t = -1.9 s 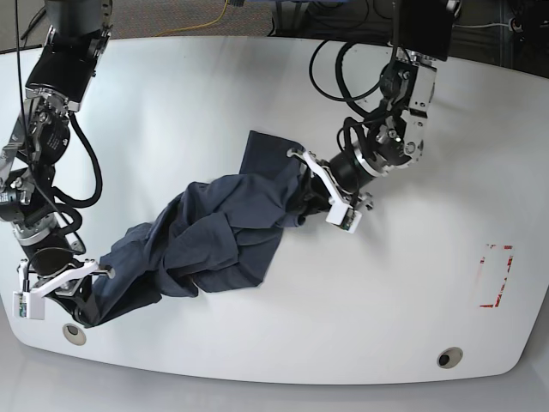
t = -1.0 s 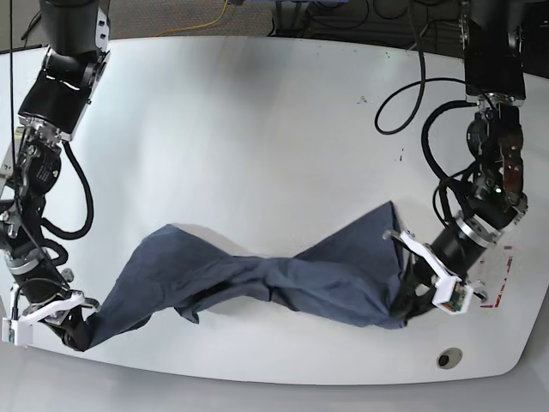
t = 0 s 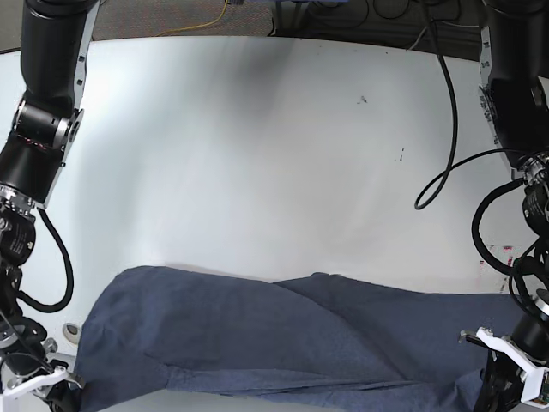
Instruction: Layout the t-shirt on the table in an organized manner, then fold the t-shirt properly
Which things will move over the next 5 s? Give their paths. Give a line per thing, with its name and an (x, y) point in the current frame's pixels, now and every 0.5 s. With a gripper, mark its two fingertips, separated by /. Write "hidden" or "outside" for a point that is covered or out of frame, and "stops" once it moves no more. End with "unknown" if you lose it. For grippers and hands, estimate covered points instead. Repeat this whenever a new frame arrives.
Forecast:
navy t-shirt: (274, 343) (296, 365) (296, 369) (290, 349) (283, 329) (286, 299) (283, 272) (270, 241) (267, 218) (271, 200) (274, 186)
robot's left gripper: outside outside outside outside (497, 407)/(494, 407) (511, 352)/(509, 351) (520, 302)/(518, 301) (487, 242)/(486, 241) (436, 185)/(434, 184) (423, 147)/(421, 147) (425, 108)/(423, 107)
robot's right gripper: outside/(68, 410) outside outside outside (41, 382)/(40, 382) (45, 329)/(44, 328) (41, 292)/(41, 292) (53, 242)/(52, 242) (69, 199)/(68, 199) (76, 165)/(75, 164) (82, 141)/(81, 141)

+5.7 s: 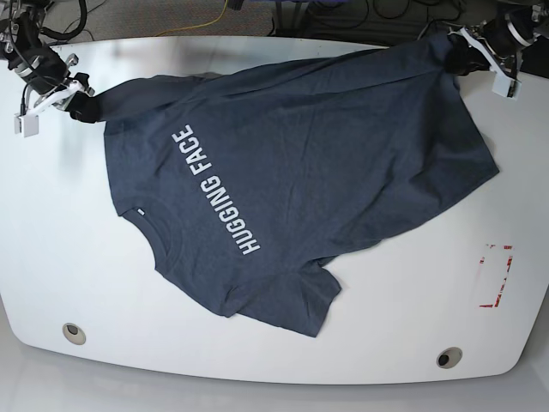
robot's left gripper: (454, 77)/(451, 76) (491, 91)/(470, 86) (506, 127)/(483, 122) (505, 169)/(489, 168) (510, 183)/(498, 183) (512, 189)/(504, 189) (513, 189)/(503, 189) (513, 189)/(503, 189) (513, 189)/(503, 189) (513, 189)/(503, 189) (505, 189)/(496, 189)
robot's right gripper: (94, 122)/(90, 121) (107, 120)/(79, 112) (92, 165)/(63, 157) (115, 211)/(81, 206) (137, 229)/(102, 228) (133, 225)/(100, 224) (125, 211)/(93, 212) (140, 194)/(110, 196) (153, 196)/(123, 197) (149, 194)/(141, 195) (141, 193)/(140, 193)

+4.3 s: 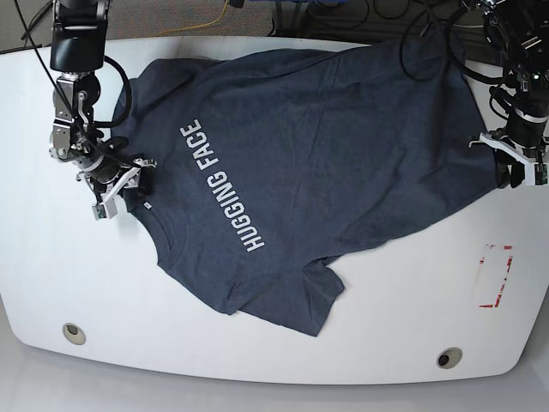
navy t-shirt: (287, 163) (286, 163) (266, 162) (240, 157) stops
robot's left gripper: (513, 189)/(503, 190) (512, 188)/(503, 189) (500, 190)/(490, 190) (500, 190)/(490, 190) (475, 183)/(465, 182) (456, 170)/(444, 167) (472, 189)/(433, 182) (468, 206)/(433, 206) (470, 220)/(436, 221) (454, 209)/(421, 209) (437, 216)/(404, 214)
robot's right gripper: (149, 195)/(132, 196) (145, 193)/(144, 194) (114, 185)/(113, 185) (81, 161)/(80, 161) (80, 156)/(79, 156) (80, 157)/(79, 156) stops

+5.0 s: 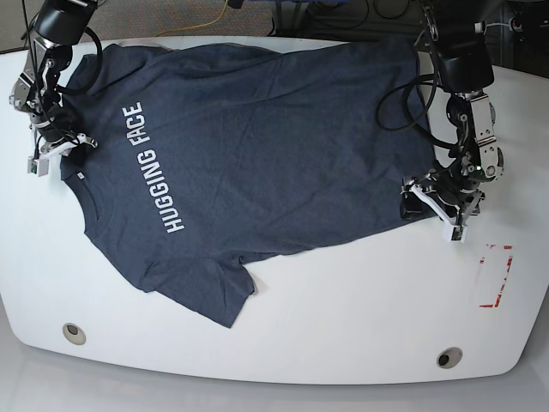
navy t-shirt: (236, 157) (236, 157) (236, 157) (236, 157) (236, 157) (236, 157) (236, 157) (236, 157) (236, 157) (238, 153) (240, 144)
robot's left gripper: (437, 216)/(404, 214) (430, 216)/(400, 214) (417, 214)/(413, 214) (415, 211)/(412, 211) (415, 211)/(412, 211) (414, 211)/(412, 211) (414, 209)/(412, 208) (414, 205)/(412, 204) (414, 204)/(412, 204) (419, 204)/(416, 204) (424, 203)/(422, 202)
robot's right gripper: (81, 161)/(80, 160) (89, 161)/(78, 158) (94, 162)/(80, 159) (63, 188)/(49, 183) (71, 237)/(57, 233) (99, 275)/(84, 273) (112, 269)/(97, 266) (115, 248)/(100, 246) (116, 245)/(102, 243) (121, 235)/(116, 235) (111, 215)/(110, 215)

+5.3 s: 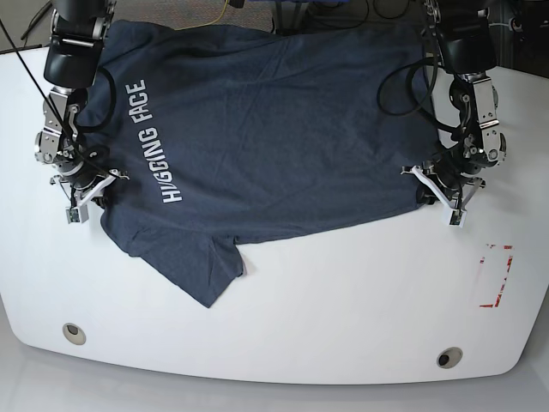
navy t-shirt: (242, 138) (242, 136) (243, 135) (243, 135) (243, 135) (243, 135) (243, 135) (243, 135) (244, 135) (250, 139) (249, 147)
robot's left gripper: (424, 202)/(422, 201) (424, 202)/(422, 201) (424, 201)/(422, 201) (424, 201)/(422, 201) (424, 201)/(422, 201) (424, 201)/(422, 201) (424, 201)/(422, 201) (424, 202)/(422, 201) (426, 202)/(424, 201) (441, 234)/(438, 234) (476, 285)/(473, 285)
robot's right gripper: (109, 201)/(108, 201) (115, 200)/(97, 201) (113, 241)/(81, 239) (117, 248)/(87, 242) (126, 235)/(97, 231) (135, 226)/(116, 226) (134, 227)/(127, 227) (132, 228)/(131, 228) (131, 233)/(129, 233) (126, 254)/(124, 255) (103, 296)/(101, 296)

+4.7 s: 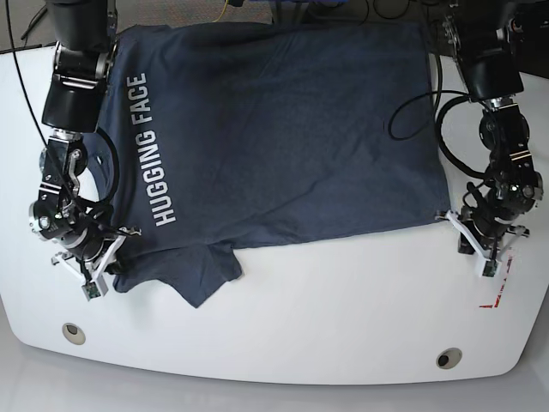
navy t-shirt: (254, 142) (246, 150) (239, 158) (232, 166) (232, 166) (232, 166) (232, 166) (234, 165) (236, 164) (241, 170) (247, 180)
robot's left gripper: (459, 251)/(456, 251) (479, 289)/(477, 289) (468, 255)/(444, 249) (439, 244)/(410, 239) (425, 238)/(400, 237) (399, 248)/(373, 246) (378, 249)/(352, 245) (374, 248)/(373, 248) (377, 246)/(375, 245) (384, 272)/(382, 272) (406, 310)/(404, 310)
robot's right gripper: (119, 269)/(118, 269) (101, 305)/(100, 305) (102, 291)/(100, 291) (112, 274)/(110, 274) (112, 268)/(110, 269) (112, 269)/(110, 269) (112, 269)/(110, 269) (112, 269)/(110, 269) (112, 269)/(110, 269) (112, 269)/(110, 270) (108, 301)/(106, 301)

